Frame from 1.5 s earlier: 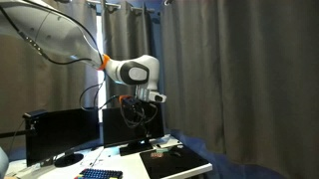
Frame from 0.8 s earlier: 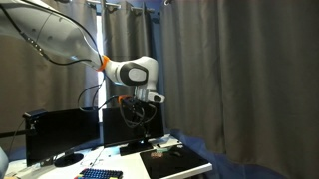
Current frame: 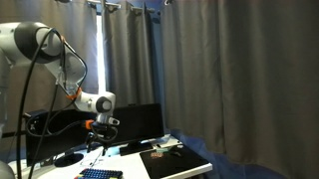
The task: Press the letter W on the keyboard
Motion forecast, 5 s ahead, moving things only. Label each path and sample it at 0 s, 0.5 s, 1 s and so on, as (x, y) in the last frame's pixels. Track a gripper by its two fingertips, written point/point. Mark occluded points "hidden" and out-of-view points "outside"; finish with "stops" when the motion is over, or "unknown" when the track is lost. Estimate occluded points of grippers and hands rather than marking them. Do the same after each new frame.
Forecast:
gripper: (104, 155)/(91, 152) (94, 163)/(78, 163) (94, 164)/(78, 164) (94, 164)/(81, 165) (90, 168)/(85, 168) (90, 168)/(90, 168) stops

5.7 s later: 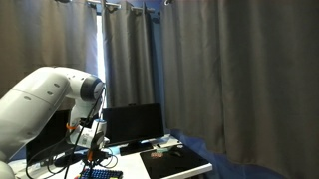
gripper: (92, 170)/(91, 170) (92, 170)/(92, 170) (92, 170)/(92, 170) (92, 170)/(92, 171) (92, 171)/(92, 171) (93, 171)/(92, 171) (93, 171)/(92, 171) (93, 171)/(92, 171) (94, 166)/(94, 166) (97, 162)/(91, 163) (100, 153)/(87, 154)

